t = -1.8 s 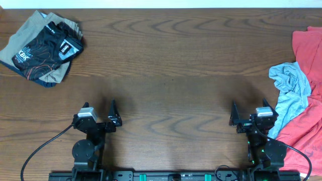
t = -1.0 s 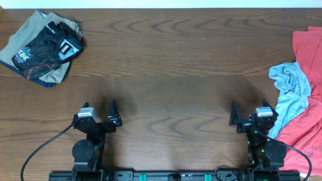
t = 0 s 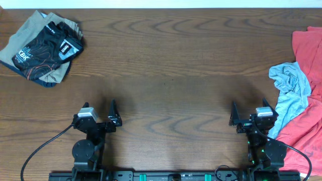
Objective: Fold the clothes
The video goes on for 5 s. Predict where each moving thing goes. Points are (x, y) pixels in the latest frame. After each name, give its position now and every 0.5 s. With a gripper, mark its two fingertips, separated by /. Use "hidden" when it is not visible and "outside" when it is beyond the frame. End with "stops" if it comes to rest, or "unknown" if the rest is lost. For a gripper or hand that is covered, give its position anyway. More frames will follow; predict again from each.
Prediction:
robot's left gripper: (88, 104)/(113, 101) (88, 104)/(113, 101) (88, 104)/(113, 101) (88, 104)/(113, 101) (88, 104)/(113, 101) (88, 103)/(113, 101) (89, 104)/(113, 101) (86, 97)/(111, 91) (85, 91)/(111, 84) stops
robot's right gripper: (233, 102)/(262, 99) (233, 102)/(262, 99) (233, 102)/(262, 99) (233, 102)/(262, 99) (233, 102)/(262, 99) (233, 102)/(262, 99) (234, 101)/(259, 100) (235, 102)/(262, 103) (238, 103)/(265, 108) (277, 121)/(292, 134) (284, 127)/(293, 136)

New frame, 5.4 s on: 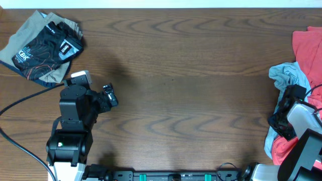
red T-shirt: (308, 103) (310, 88) (310, 78) (283, 70) (229, 83) (229, 82) (225, 81) (204, 75) (183, 69) (156, 70) (150, 70)
robot's left gripper: (85, 92)/(111, 85) (85, 90)/(111, 84) (85, 90)/(111, 84) (85, 90)/(111, 83) (85, 90)/(110, 83) (89, 91)/(113, 82) (121, 96)/(140, 86) (153, 98)/(166, 93) (97, 42)/(98, 41) (97, 91)/(115, 74) (129, 120)/(149, 107)
robot's right gripper: (284, 134)/(284, 134) (310, 102)/(310, 102) outside (249, 15)/(249, 15) (205, 63)/(227, 60) (247, 71)/(275, 80) (263, 84)/(292, 97) (263, 89)/(292, 102) (262, 90)/(291, 103) (262, 89)/(291, 101) (261, 87)/(290, 100)

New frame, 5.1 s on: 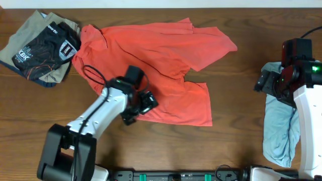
red T-shirt: (150, 70) (149, 71) (147, 71) (146, 71) (141, 72) stops
light blue garment: (291, 109) (291, 109) (291, 109) (291, 109) (291, 109) (291, 109) (291, 109) (291, 109) (291, 109) (292, 113) (296, 118)
robot's left gripper: (136, 120)/(156, 107) (161, 125)/(181, 115) (177, 117)/(182, 114) (134, 130)/(134, 129) (102, 126)/(102, 126) (102, 125)/(103, 124) (103, 121)/(103, 120) stops
robot's right gripper: (261, 87)/(290, 100) (260, 89)/(289, 101) (260, 88)/(289, 100) (253, 85)/(280, 92) (253, 89)/(255, 90) (247, 82)/(247, 82) (291, 90)/(292, 90) (307, 94)/(307, 94) (268, 59)/(270, 60) (285, 77)/(285, 77) (285, 65)/(295, 70)

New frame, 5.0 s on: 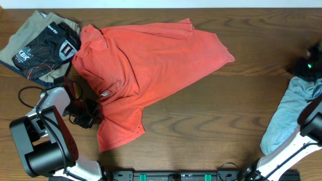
red T-shirt: (141, 71) (141, 71) (141, 70) (143, 63) (160, 52) (183, 41) (179, 45) (169, 27) (160, 10) (165, 22) (170, 34)
robot's left gripper: (103, 120)/(103, 119) (103, 120)/(103, 119) (103, 120)/(103, 119) (100, 110)/(100, 110) (73, 48)/(74, 47) (41, 6)/(42, 6) (59, 5)/(60, 5) outside outside (84, 60)/(84, 60) (80, 42)/(80, 42)
robot's right gripper: (285, 65)/(295, 70) (232, 51)/(246, 54) (218, 55)/(227, 58) (238, 62)/(238, 62) (274, 36)/(274, 36) (316, 8)/(316, 8) (299, 6)/(299, 6) outside (307, 11)/(307, 11) (283, 70)/(283, 70) (281, 53)/(281, 53)

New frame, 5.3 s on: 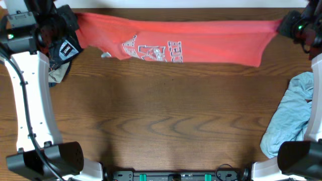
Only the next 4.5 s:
red T-shirt: (174, 41) (172, 48) (179, 75) (184, 58) (151, 10) (167, 38) (176, 65) (176, 80) stops
robot's left gripper: (74, 16)/(74, 16) (40, 7)/(40, 7) (22, 9)/(23, 9) outside outside (72, 19)/(73, 19) (83, 68)/(84, 67) (90, 96)/(91, 96) (90, 97)/(91, 96) (88, 103)/(89, 103)
robot's right gripper: (287, 20)/(287, 20) (317, 19)/(317, 19) outside outside outside (302, 35)/(302, 35) (287, 77)/(287, 77) (266, 109)/(266, 109) (263, 112)/(263, 112) (266, 113)/(266, 113)

